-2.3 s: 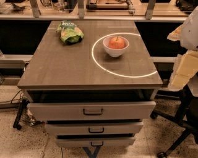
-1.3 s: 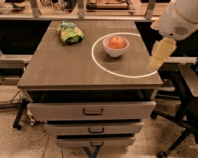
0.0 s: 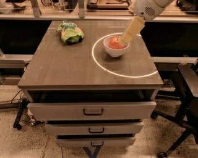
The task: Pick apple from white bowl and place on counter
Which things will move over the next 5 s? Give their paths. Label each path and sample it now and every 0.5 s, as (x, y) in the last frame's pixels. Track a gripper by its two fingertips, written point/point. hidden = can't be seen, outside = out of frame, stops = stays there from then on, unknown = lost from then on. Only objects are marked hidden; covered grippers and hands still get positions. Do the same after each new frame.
robot gripper: (123, 44)/(121, 42) (118, 44)/(116, 41) (112, 44)/(111, 41) (109, 44)/(108, 40) (109, 43)/(109, 39) (109, 44)/(110, 39) (109, 47)/(110, 40) (111, 47)/(112, 41) (111, 48)/(112, 42) stops

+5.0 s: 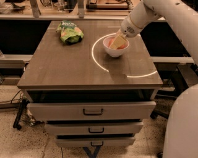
red apple: (117, 45) (116, 45) (115, 45) (116, 40) (118, 31) (128, 30) (131, 31) (127, 27) (127, 29) (128, 32) (127, 34)
robot gripper: (112, 49)/(112, 42) (111, 49)/(112, 43) (111, 50)/(111, 43) (111, 44)/(112, 37) (113, 35)/(113, 29) (122, 34)/(122, 29) (126, 35)/(126, 29) (122, 31)/(122, 26) (122, 33)/(122, 27) (123, 36)/(123, 30) (123, 38)/(123, 32)

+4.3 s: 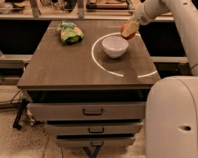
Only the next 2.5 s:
red apple: (128, 31) (127, 33) (126, 35) (126, 36) stops
white bowl: (115, 47) (115, 48) (114, 48) (113, 49) (112, 50) (111, 51)
robot gripper: (123, 35)/(123, 30) (123, 37)/(123, 31) (123, 40)/(122, 33) (126, 41)/(125, 35) (134, 40)/(133, 35) (142, 39)/(141, 36)

